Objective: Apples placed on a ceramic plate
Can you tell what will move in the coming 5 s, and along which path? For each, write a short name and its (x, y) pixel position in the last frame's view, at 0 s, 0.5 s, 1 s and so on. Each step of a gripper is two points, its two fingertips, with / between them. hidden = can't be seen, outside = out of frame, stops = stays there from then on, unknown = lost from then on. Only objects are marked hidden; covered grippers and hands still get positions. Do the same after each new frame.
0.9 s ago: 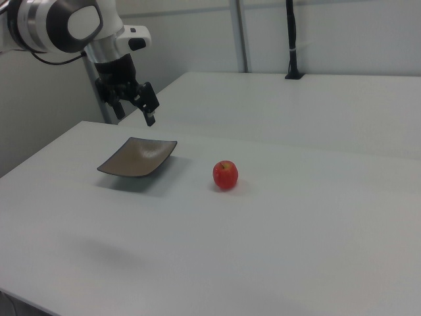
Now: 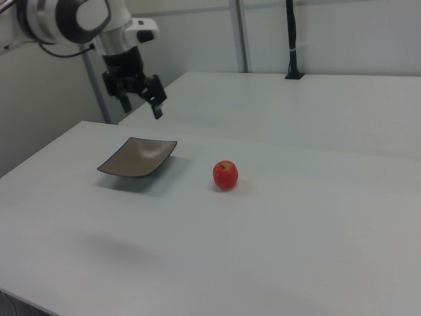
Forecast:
red apple: (226, 175) (226, 175) (226, 175) (226, 175) (226, 175) (226, 175) (225, 174) (218, 150) (197, 123) (169, 135) (141, 146)
gripper: (159, 117)/(131, 111) (207, 123)/(177, 120) (231, 150)/(204, 147) (241, 163)/(215, 160) (241, 170)/(215, 168) (240, 175)/(214, 175) (237, 178)/(217, 178) (237, 156)/(217, 157) (201, 110)/(180, 111) (157, 121)/(138, 120) (151, 147)/(134, 146)

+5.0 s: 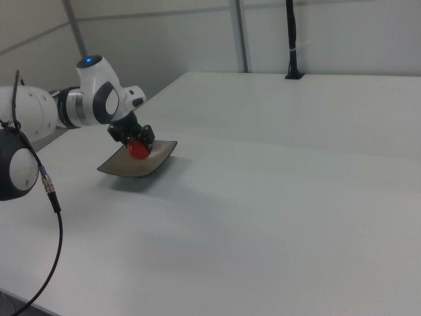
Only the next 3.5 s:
red apple: (139, 147) (140, 156) stops
gripper: (151, 149)/(133, 148) (151, 159)/(134, 158) (153, 158)/(131, 157) (149, 132)/(126, 131) (143, 104)/(117, 103) (140, 114)/(116, 107) (136, 133)/(112, 124) (151, 129)/(122, 124)

